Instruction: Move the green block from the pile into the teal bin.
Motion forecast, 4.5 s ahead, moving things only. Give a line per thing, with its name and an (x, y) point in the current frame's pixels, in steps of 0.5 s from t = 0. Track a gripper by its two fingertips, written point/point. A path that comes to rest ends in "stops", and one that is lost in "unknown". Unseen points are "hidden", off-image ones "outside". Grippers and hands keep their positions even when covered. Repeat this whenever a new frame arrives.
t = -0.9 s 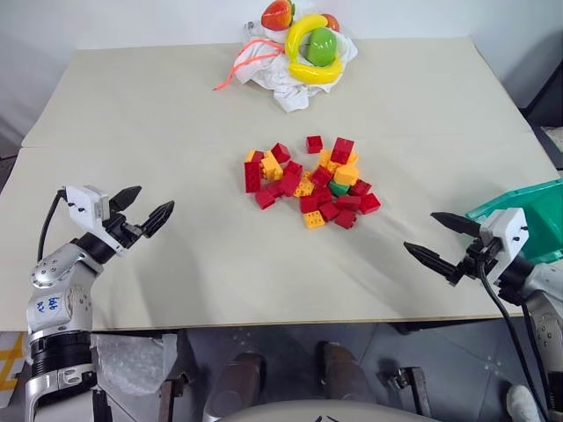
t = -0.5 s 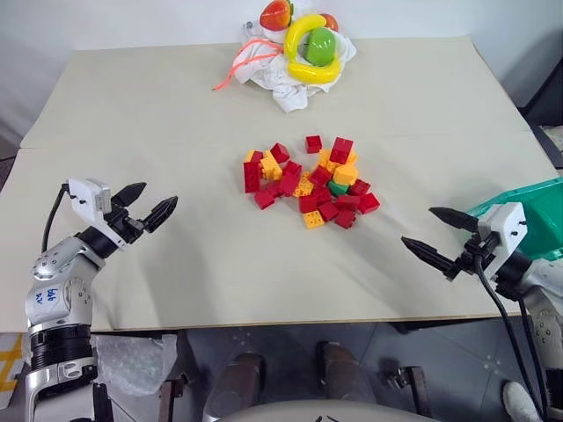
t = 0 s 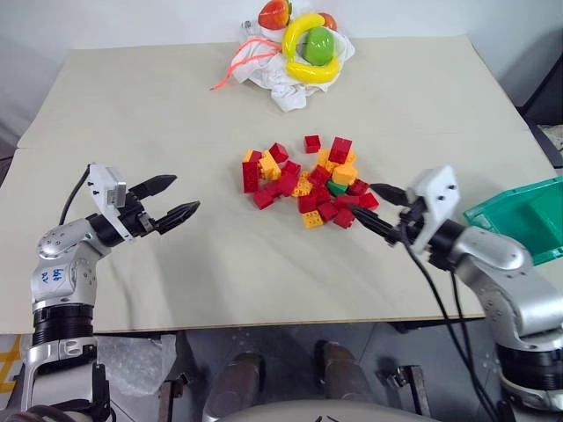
green block: (337, 187) hidden (325, 185) (323, 180) (336, 183) (337, 182) (338, 182) (339, 182) (384, 162) hidden
long yellow block: (333, 161) hidden (331, 132) (319, 130) (334, 132) (332, 131) (330, 130) (328, 129) (339, 131) (339, 130)
small yellow block: (345, 175) hidden hidden (382, 163) hidden (392, 164) hidden hidden (402, 166) (400, 165)
red block: (340, 150) hidden hidden hidden hidden (382, 149) hidden hidden hidden (389, 149)
red block: (367, 202) hidden hidden (348, 195) (362, 195) (361, 193) (359, 194) (357, 194) (367, 195) (368, 194)
left gripper: (177, 177)/(201, 202) (190, 176)/(207, 210) (199, 177)/(211, 218) (201, 178)/(215, 218) (200, 181)/(214, 221) (191, 178)/(204, 220) (198, 182)/(211, 223) (204, 185)/(218, 227) (237, 179)/(249, 223) (295, 183)/(300, 228)
right gripper: (369, 186)/(347, 207) (339, 172)/(324, 185) (332, 161)/(320, 167) (341, 170)/(333, 178) (333, 170)/(324, 179) (442, 179)/(415, 214) (398, 177)/(375, 199) (355, 175)/(334, 184) (384, 152)/(369, 165) (509, 180)/(495, 188)

